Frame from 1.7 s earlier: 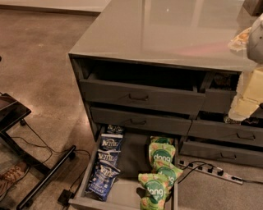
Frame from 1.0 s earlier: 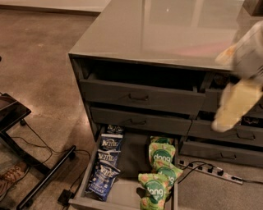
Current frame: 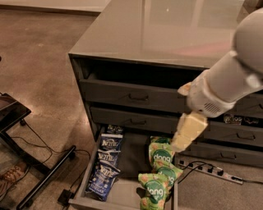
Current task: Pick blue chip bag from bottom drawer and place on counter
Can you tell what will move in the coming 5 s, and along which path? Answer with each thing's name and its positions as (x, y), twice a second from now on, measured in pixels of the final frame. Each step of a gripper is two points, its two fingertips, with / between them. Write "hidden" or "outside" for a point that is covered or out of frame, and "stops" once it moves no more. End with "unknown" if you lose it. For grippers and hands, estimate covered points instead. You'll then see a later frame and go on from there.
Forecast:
robot gripper: (176, 149)/(179, 91) (154, 157)/(160, 103) (139, 161)/(149, 111) (127, 163)/(141, 117) (115, 164)/(133, 123) (111, 168)/(128, 129) (104, 175)/(121, 142) (98, 180)/(117, 151) (95, 180)/(116, 152) (97, 180)/(119, 159) (99, 181)/(120, 163)

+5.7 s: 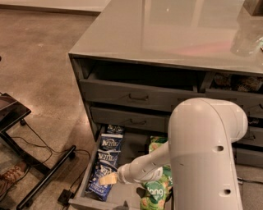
robot gripper: (100, 182)/(120, 166) (103, 179)/(122, 168) (105, 176)/(124, 171) (104, 175)/(123, 172) (100, 176)/(119, 172) (95, 178)/(113, 173) (92, 178)/(111, 174) (92, 177)/(111, 174) (94, 177)/(110, 173) (96, 177)/(108, 173) (100, 177)/(104, 174)

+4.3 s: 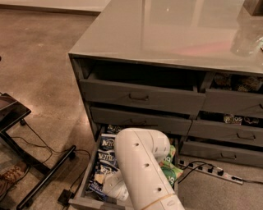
blue Kettle chip bag: (103, 181) (103, 180) (104, 180) (106, 180) (112, 179) (116, 178) (115, 178) (115, 178) (115, 178) (114, 174) (111, 173)
blue Kettle chip bag: (106, 166) (106, 165) (106, 165) (108, 164) (115, 161) (120, 158) (118, 158) (118, 158) (119, 158) (127, 178) (129, 185)
robot gripper: (95, 177)/(109, 173) (99, 177)/(106, 174) (100, 177)/(105, 174) (102, 176)/(107, 174) (108, 174)/(113, 172) (113, 172)/(117, 171) (111, 172)/(115, 171) (111, 172)/(116, 171) (111, 172)/(116, 171) (105, 172)/(127, 170) (107, 172)/(127, 170)

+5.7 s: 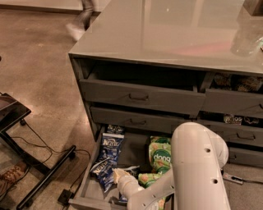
blue Kettle chip bag: (107, 174) (107, 174) (107, 174) (107, 174) (107, 174) (107, 174) (105, 174) (102, 174) stops
robot gripper: (114, 170)/(118, 169) (114, 170)/(118, 169) (111, 171)/(115, 169) (106, 173)/(114, 170) (96, 177)/(116, 170) (96, 177)/(116, 171) (99, 177)/(113, 172) (101, 176)/(108, 173) (101, 176)/(105, 174) stops

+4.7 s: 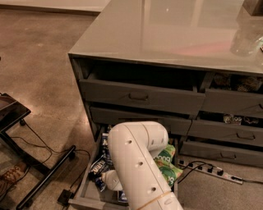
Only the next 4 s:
blue Kettle chip bag: (101, 173) (102, 172) (104, 170) (108, 169) (113, 166) (124, 162) (134, 159) (144, 156) (146, 154)
robot gripper: (101, 176)/(104, 174) (103, 175)/(106, 173) (105, 174)/(108, 172) (110, 172)/(112, 170) (115, 170)/(118, 168) (127, 166)/(129, 164) (136, 164)/(139, 162) (147, 161)/(150, 159) (149, 159)/(152, 157)

